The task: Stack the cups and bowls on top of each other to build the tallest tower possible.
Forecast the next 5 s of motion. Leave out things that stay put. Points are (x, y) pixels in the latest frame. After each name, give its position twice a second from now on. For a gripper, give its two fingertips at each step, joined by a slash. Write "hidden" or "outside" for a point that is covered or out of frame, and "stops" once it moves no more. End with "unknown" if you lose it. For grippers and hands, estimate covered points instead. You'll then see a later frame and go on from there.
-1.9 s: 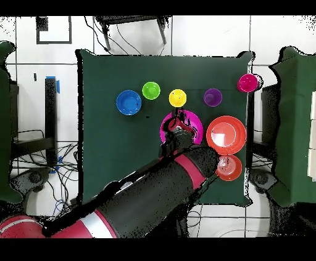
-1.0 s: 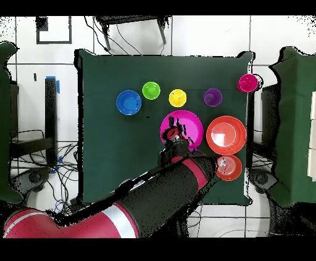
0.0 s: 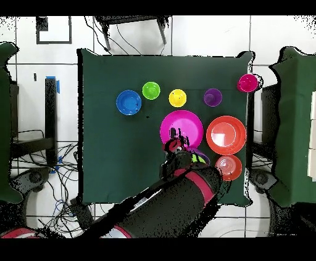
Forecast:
lime green bowl: (191, 171) (191, 171) (191, 171) (191, 171) (191, 171) (191, 171) (192, 175) (194, 179) (195, 180) (193, 177) (194, 178)
purple bowl: (190, 167) (190, 167) (190, 167) (190, 167) (190, 167) (190, 168) (190, 171) (191, 176) (191, 177) (189, 174) (189, 174)
robot gripper: (173, 129)/(174, 131) (181, 129)/(181, 132) (185, 133)/(186, 136) (183, 136)/(184, 139) (180, 137)/(181, 140) (179, 138)/(180, 141) (180, 144)/(181, 146) (179, 150)/(180, 152) (180, 155)/(180, 157) (177, 156)/(177, 158) (172, 157)/(172, 159)

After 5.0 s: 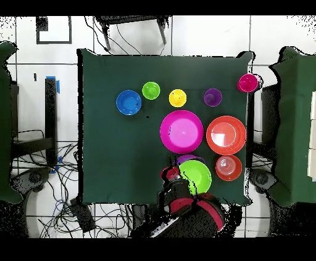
lime green bowl: (194, 178) (193, 178) (193, 178) (193, 178) (193, 178) (193, 178) (193, 176) (189, 174) (185, 172) (184, 172) (183, 171)
purple bowl: (189, 174) (189, 174) (189, 174) (189, 174) (189, 174) (189, 174) (188, 173) (185, 172) (181, 168) stops
robot gripper: (172, 157)/(172, 159) (179, 157)/(178, 160) (187, 158)/(187, 161) (190, 160)/(190, 163) (188, 160)/(188, 163) (187, 160)/(187, 162) (184, 158)/(184, 161) (181, 157)/(181, 160) (179, 155)/(179, 157) (176, 151)/(177, 154) (177, 150)/(178, 153)

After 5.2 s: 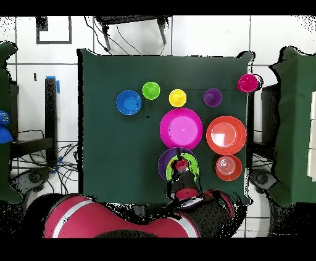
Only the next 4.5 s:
robot gripper: (178, 149)/(178, 152) (175, 147)/(176, 150) (172, 145)/(173, 148) (167, 144)/(168, 147) (165, 144)/(166, 147) (164, 149)/(166, 152) (162, 151)/(164, 153) (160, 152)/(162, 154) (160, 152)/(162, 154) (164, 153)/(166, 155)

